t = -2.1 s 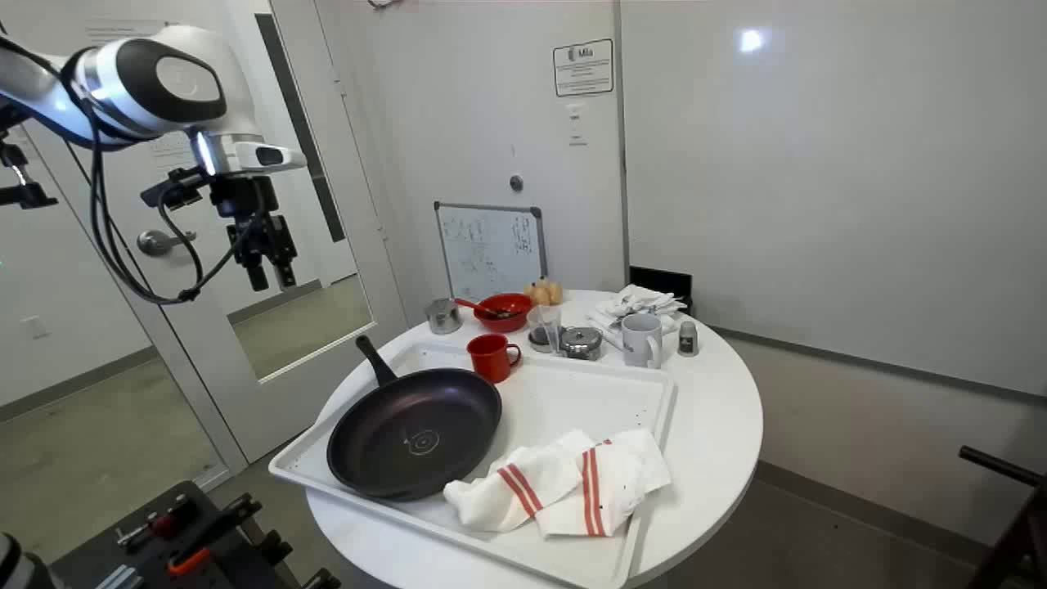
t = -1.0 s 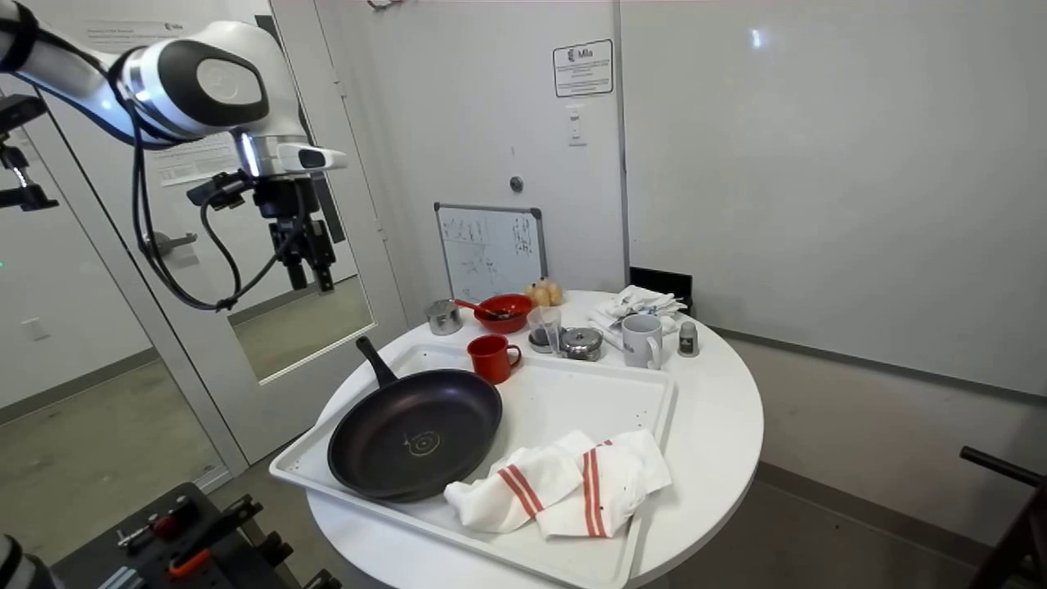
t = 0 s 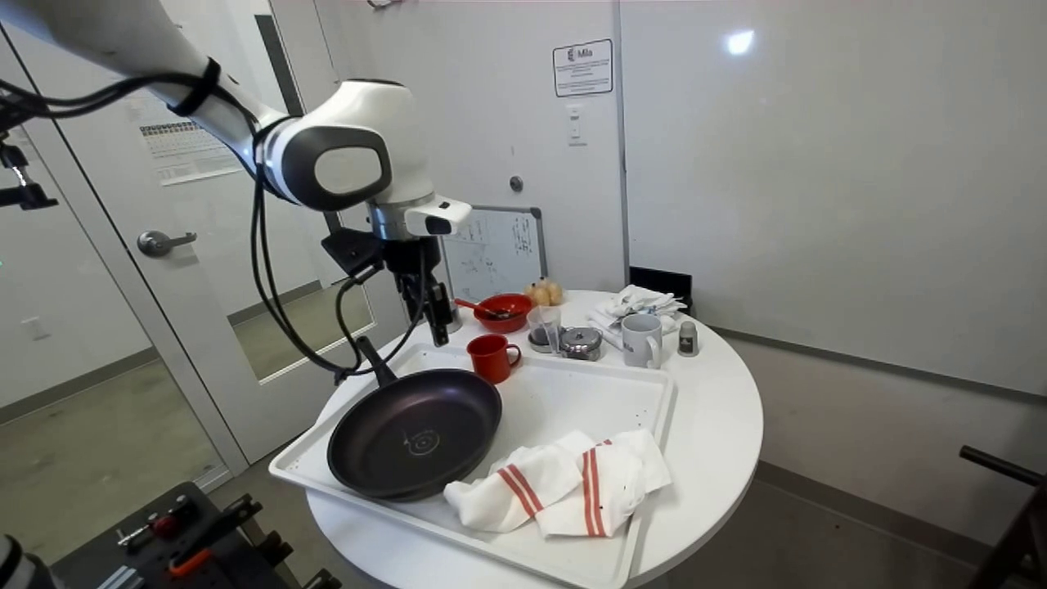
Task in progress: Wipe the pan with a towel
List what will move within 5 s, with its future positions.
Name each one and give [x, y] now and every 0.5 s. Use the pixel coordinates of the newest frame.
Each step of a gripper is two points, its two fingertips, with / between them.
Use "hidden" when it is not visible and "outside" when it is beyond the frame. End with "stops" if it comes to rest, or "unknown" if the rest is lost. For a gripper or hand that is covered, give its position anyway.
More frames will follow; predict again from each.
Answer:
gripper: [444, 344]/[420, 322] [462, 362]/[443, 332] [464, 362]/[446, 332] [513, 383]/[500, 347] [543, 423]/[532, 383] [557, 463]/[547, 422] [567, 495]/[560, 451] [564, 502]/[556, 457] [564, 504]/[556, 459] [553, 507]/[544, 461] [539, 499]/[533, 472]

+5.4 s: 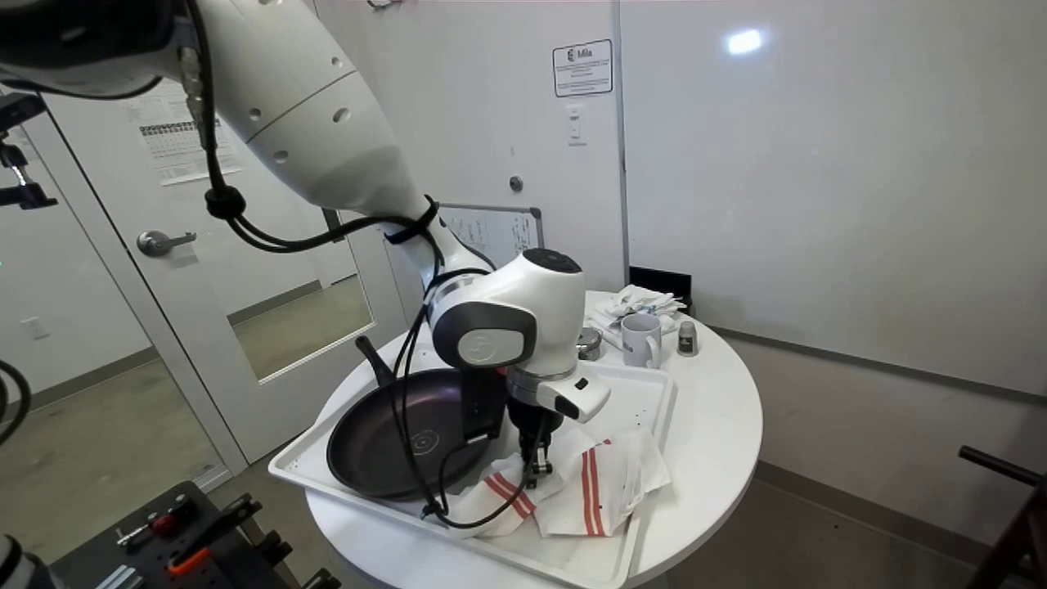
white towel with red stripes: [507, 492] [500, 480] [489, 420] [465, 377] [427, 368] [406, 388] [407, 392] [410, 398] [421, 408] [434, 415] [435, 418]
gripper: [532, 489]/[530, 483] [530, 464]/[529, 459] [519, 398]/[517, 394] [489, 348]/[487, 345] [446, 341]/[444, 339] [425, 362]/[422, 360] [427, 365]/[424, 363] [427, 371]/[424, 369] [437, 382]/[434, 380] [452, 397]/[449, 395] [457, 409]/[454, 407]

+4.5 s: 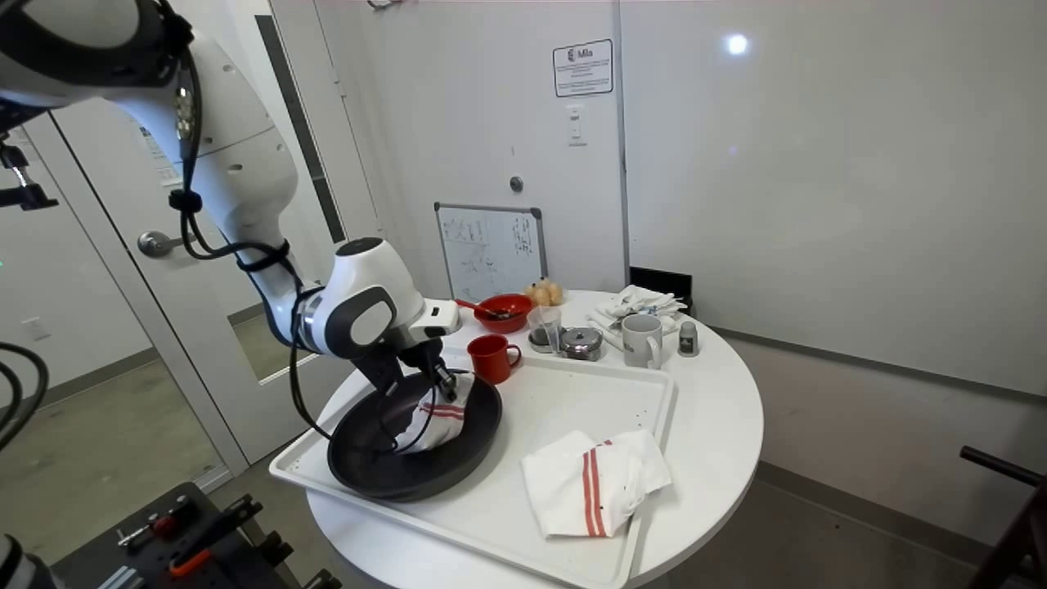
white towel with red stripes: [435, 416] [435, 419] [435, 419] [435, 419] [428, 416] [405, 416] [392, 417] [401, 426] [419, 442] [409, 455] [374, 463]
gripper: [452, 399]/[449, 396] [457, 409]/[454, 407] [457, 410]/[454, 407] [457, 409]/[454, 406] [451, 407]/[449, 405] [424, 405]/[422, 403] [404, 405]/[401, 404] [423, 415]/[421, 413] [453, 438]/[451, 435] [444, 458]/[442, 455] [405, 471]/[403, 469]

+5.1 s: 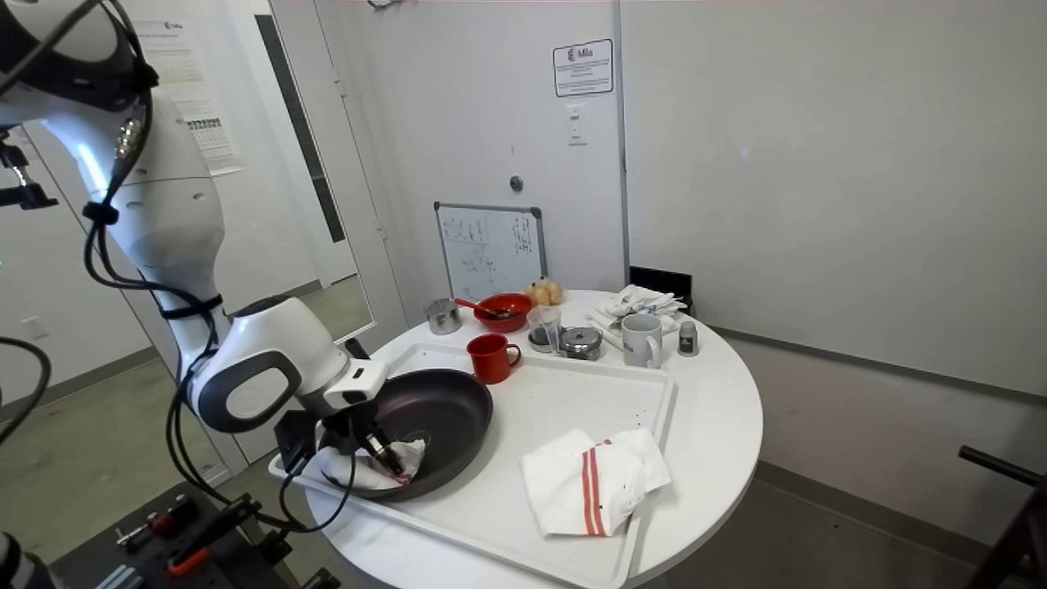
white towel with red stripes: [370, 465] [362, 455] [355, 440] [381, 450] [414, 458] [414, 451] [395, 434] [394, 427] [413, 430] [440, 432] [455, 407]
gripper: [401, 471]/[399, 468] [385, 451]/[383, 449] [380, 432]/[377, 431] [403, 440]/[400, 438] [446, 454]/[443, 452] [448, 448]/[446, 446] [419, 421]/[416, 419] [403, 408]/[400, 407] [441, 419]/[438, 418] [468, 430]/[466, 428] [468, 379]/[466, 377]

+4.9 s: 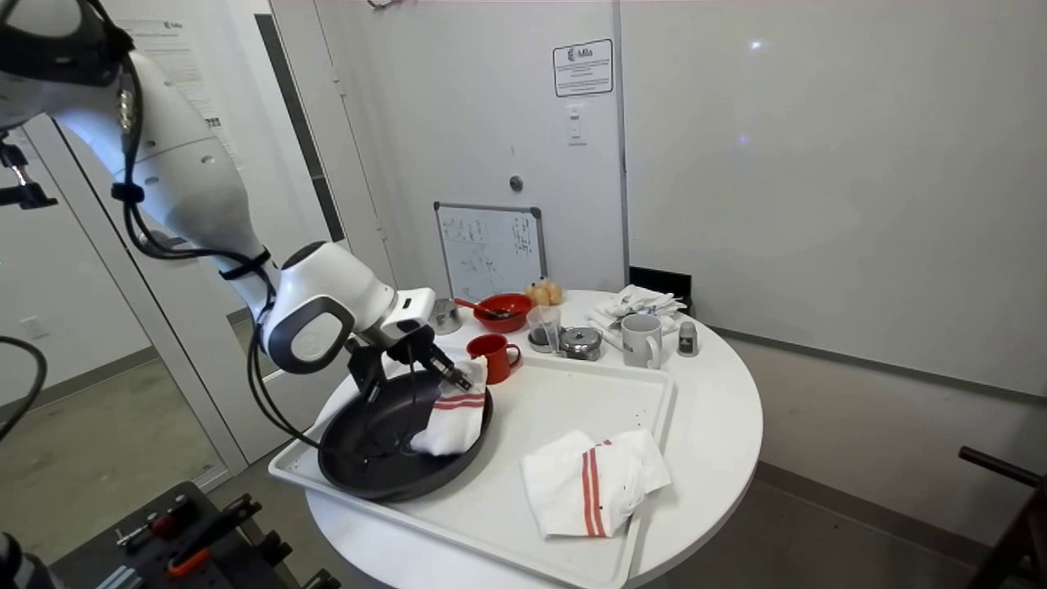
white towel with red stripes: [453, 411] [464, 381] [473, 414] [485, 432] [484, 432] [488, 442] [525, 422] [534, 387] [549, 381] [566, 376] [573, 384]
gripper: [469, 388]/[467, 386] [476, 352]/[475, 349] [491, 382]/[491, 377] [511, 405]/[511, 399] [509, 405]/[509, 399] [515, 418]/[515, 412] [555, 397]/[555, 391] [555, 351]/[553, 347] [575, 355]/[573, 351] [594, 352]/[591, 349] [601, 359]/[598, 356]

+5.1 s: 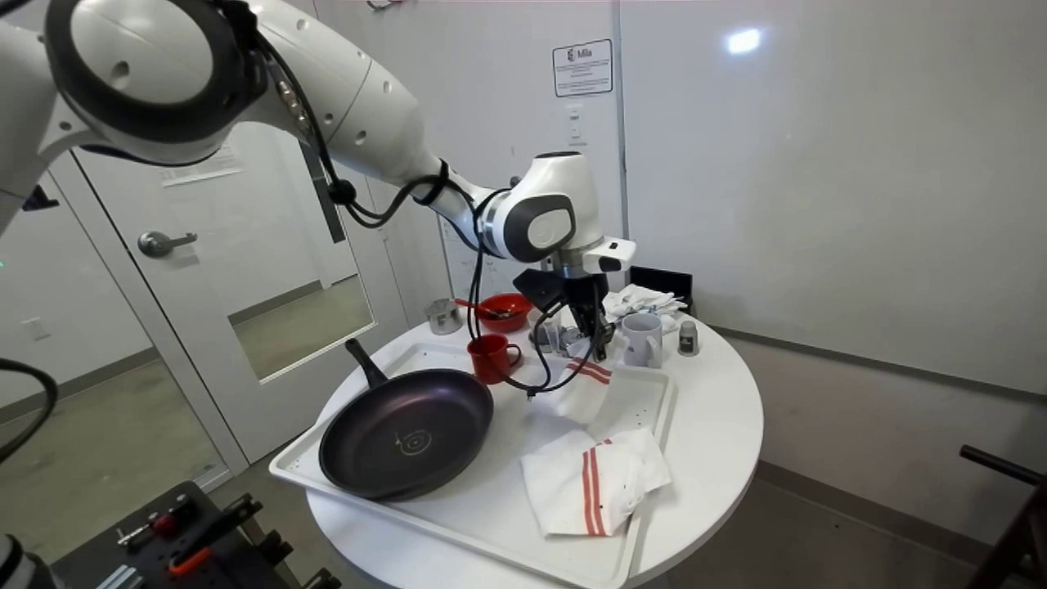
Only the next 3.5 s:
white towel with red stripes: [574, 384] [587, 396] [591, 398] [593, 403] stops
gripper: [601, 361]/[599, 359] [607, 377]/[604, 374] [611, 378]/[605, 373] [620, 380]/[601, 364] [626, 376]/[601, 356] [623, 364]/[597, 345] [603, 347]/[573, 332] [561, 356]/[526, 344]

